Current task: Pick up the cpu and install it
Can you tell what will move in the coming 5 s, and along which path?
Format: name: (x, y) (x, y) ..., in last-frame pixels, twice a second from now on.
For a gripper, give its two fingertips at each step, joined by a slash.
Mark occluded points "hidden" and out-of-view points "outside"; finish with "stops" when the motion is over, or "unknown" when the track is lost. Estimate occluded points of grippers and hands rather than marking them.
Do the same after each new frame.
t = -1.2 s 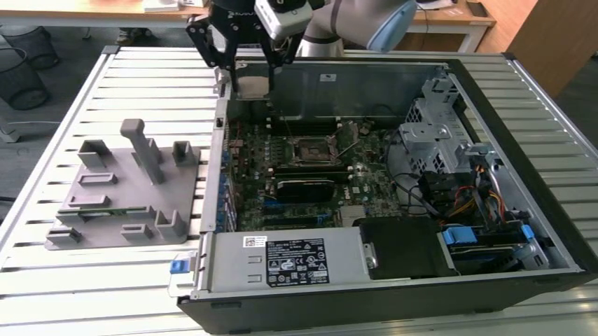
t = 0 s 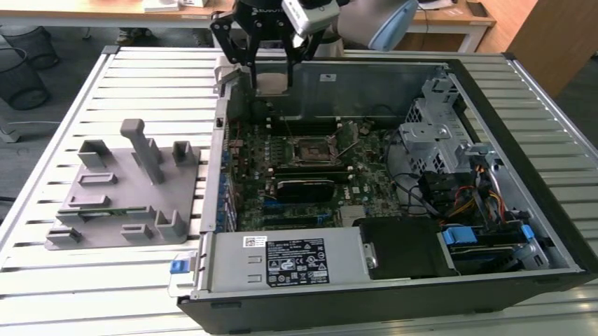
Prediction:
silver CPU chip: (272, 85) (280, 83) (287, 81) (295, 79) (302, 77) (308, 77) (314, 77) (316, 77) stops
gripper: (288, 88)/(258, 90) (295, 86)/(266, 88) (302, 84)/(273, 85) (309, 82)/(281, 83) (316, 81)/(288, 82) (322, 81)/(294, 82) (327, 81)/(299, 82) (330, 81)/(302, 82) (334, 82)/(306, 82) stops

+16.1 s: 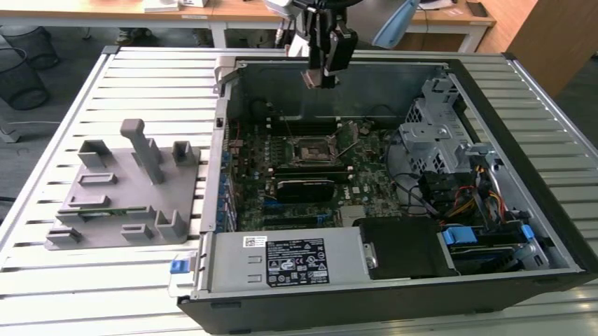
silver CPU chip: (320, 78) (320, 80) (320, 81) (320, 84) (320, 88) (320, 92) (319, 96) (319, 99) (319, 101) stops
gripper: (326, 92)/(316, 76) (325, 92)/(316, 76) (324, 95)/(316, 79) (323, 98)/(317, 81) (323, 101)/(317, 85) (322, 105)/(317, 89) (322, 109)/(316, 93) (322, 112)/(316, 96) (322, 114)/(316, 98) stops

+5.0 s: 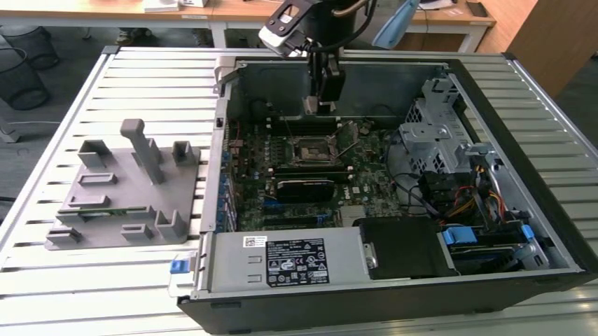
silver CPU chip: (319, 105) (319, 107) (319, 109) (319, 111) (318, 113) (318, 115) (318, 117) (318, 119) (318, 121) stops
gripper: (322, 118)/(316, 102) (322, 120)/(316, 104) (322, 122)/(316, 106) (321, 124)/(316, 108) (321, 126)/(316, 110) (321, 128)/(316, 112) (321, 130)/(316, 114) (320, 132)/(316, 116) (320, 133)/(315, 117) stops

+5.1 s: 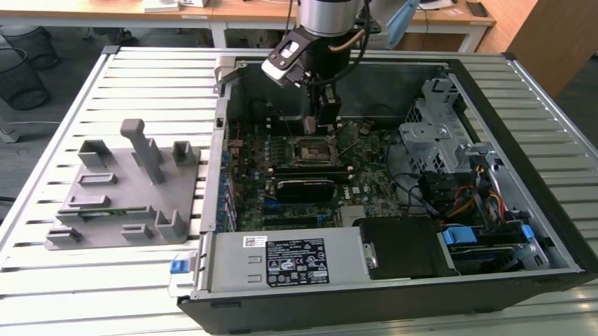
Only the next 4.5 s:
silver CPU chip: (318, 125) (318, 127) (318, 129) (317, 130) (317, 132) (317, 133) (317, 135) (317, 137) stops
gripper: (320, 137)/(315, 122) (320, 139)/(315, 123) (319, 141)/(315, 125) (319, 143)/(315, 127) (319, 145)/(315, 129) (319, 147)/(315, 131) (318, 149)/(314, 133) (318, 150)/(314, 134) stops

